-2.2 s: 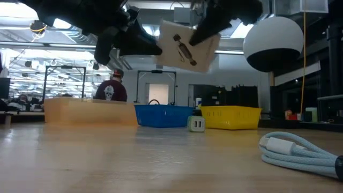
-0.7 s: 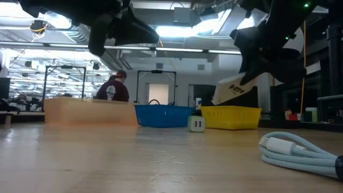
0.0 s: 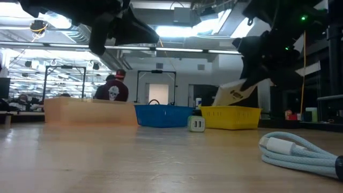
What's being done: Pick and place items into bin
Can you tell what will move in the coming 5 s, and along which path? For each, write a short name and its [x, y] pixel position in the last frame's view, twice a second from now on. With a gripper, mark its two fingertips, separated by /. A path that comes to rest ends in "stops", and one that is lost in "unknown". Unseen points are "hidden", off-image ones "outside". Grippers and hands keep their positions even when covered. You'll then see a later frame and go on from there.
flat white box with printed picture: [236, 95] [234, 100] [233, 103] [235, 105] [234, 104] [235, 106] hidden hidden hidden hidden hidden
robot's left gripper: [159, 38]/[158, 40] [160, 33]/[160, 35] [160, 33]/[160, 35] [160, 33]/[160, 35] [160, 33]/[160, 35] [160, 33]/[160, 35] [160, 33]/[160, 35] [160, 33]/[160, 35] [160, 33]/[160, 34] [162, 29]/[162, 30] [162, 31]/[161, 31]
robot's right gripper: [240, 90]/[239, 89] [238, 94]/[237, 93] [237, 97]/[235, 96] [238, 101]/[233, 96] [241, 101]/[235, 93] [238, 92]/[232, 85] [236, 87]/[230, 80] [233, 81]/[229, 76] [239, 74]/[234, 69] [237, 46]/[232, 47] [251, 57]/[242, 63]

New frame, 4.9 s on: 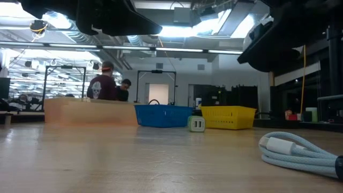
coiled light blue cable: [316, 157] [316, 157] [316, 156] [316, 154] [321, 153] [323, 150] [287, 112] [262, 76] [244, 41] [226, 6] [217, 4]
robot's left gripper: [162, 31]/[161, 31] [161, 34]/[160, 34] [160, 36]/[159, 37] [158, 42]/[156, 43] [158, 42]/[156, 43] [158, 42]/[156, 43] [157, 43]/[156, 44] [156, 42]/[155, 42] [157, 39]/[155, 39] [172, 26]/[170, 17] [185, 9]/outside
robot's right gripper: [246, 57]/[238, 61] [285, 36]/[271, 50] [314, 44]/[295, 67] [328, 124]/[314, 128] [336, 192]/[315, 178] [311, 179]/[302, 173] [263, 126]/[261, 125] [235, 75]/[235, 75] [223, 15]/[223, 16] outside outside

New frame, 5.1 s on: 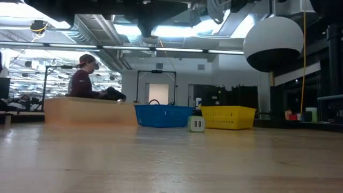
coiled light blue cable: [215, 3] [199, 5] [199, 4] [197, 8] [168, 18] [162, 39] [163, 62] [164, 81] [164, 93] [164, 93] hidden
robot's left gripper: [187, 6]/outside [203, 6]/outside outside outside [179, 6]/[179, 5] [163, 49]/[163, 48] [160, 76]/[161, 76] [164, 84]/[165, 84] [163, 98]/[164, 98] [162, 98]/[165, 98] [172, 80]/[174, 79]
robot's right gripper: outside outside outside outside outside [223, 14]/[221, 18] [220, 35]/[220, 36] [220, 32]/[220, 33] stops

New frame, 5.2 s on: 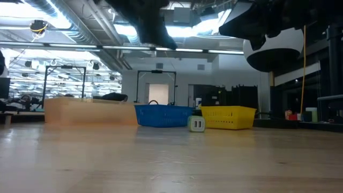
green and white USB charger: [196, 124] [196, 124] [196, 124] [196, 124] [196, 124] [196, 124] [196, 124] [199, 124] [199, 124] [198, 124] [194, 104]
robot's left gripper: [175, 53]/[176, 53] [161, 47]/[161, 47] [137, 30]/[137, 30] [128, 24]/[128, 24] [128, 25]/[128, 25] [128, 25]/[128, 25] [128, 26]/[127, 26] [127, 26]/[127, 26] [127, 26]/[127, 26] [127, 26]/[127, 26] [126, 31]/[126, 30]
robot's right gripper: [220, 30]/[220, 31] [222, 30]/[222, 31] [202, 37]/[202, 37] [198, 62]/[198, 62] [197, 83]/[203, 84] [190, 100]/[208, 102] [183, 109]/[203, 111] [188, 123]/[208, 126] [196, 130]/[213, 132] [196, 130]/[205, 130] [187, 121]/[195, 122]

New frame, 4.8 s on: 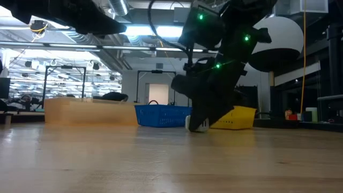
green and white USB charger: [197, 124] [190, 75] [190, 42] [193, 20] [195, 11] [195, 10] [185, 9] [175, 8] stops
robot's left gripper: [126, 29]/[126, 29] [124, 31]/[124, 31] [124, 25]/[124, 24] [130, 24]/[130, 24] [144, 15]/[143, 14] [168, 19]/[163, 8] [174, 10]/outside [174, 12]/outside [174, 11]/outside [174, 7]/outside [174, 5]/outside
robot's right gripper: [193, 130]/[202, 130] [183, 86]/[189, 88] [177, 49]/[183, 54] [176, 31]/[178, 38] [193, 8]/[191, 17] [195, 5]/[192, 14] [183, 4]/[182, 13] [170, 5]/[170, 13] [168, 8]/[168, 16] stops

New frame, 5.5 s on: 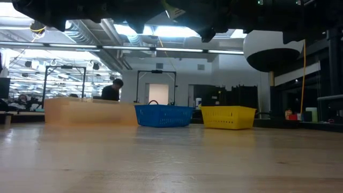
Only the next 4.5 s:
green and white USB charger: [173, 6] [166, 8] [160, 15] [156, 30] [151, 44] [139, 62] [125, 80] [111, 98] hidden hidden
robot's left gripper: outside [167, 3]/outside [157, 5]/outside [151, 18]/[148, 13] [151, 40]/[152, 38] [143, 60]/[146, 61] [128, 78]/[132, 79] [111, 93]/[115, 95] [102, 102]/[106, 104] [108, 96]/[115, 99]
robot's right gripper: [166, 2]/[166, 13] [166, 8]/[166, 18] [168, 28]/[170, 34] [205, 22]/[203, 32] [220, 40]/[220, 40] [220, 41]/[220, 41] [221, 43]/[221, 43] [220, 50]/[220, 50] stops

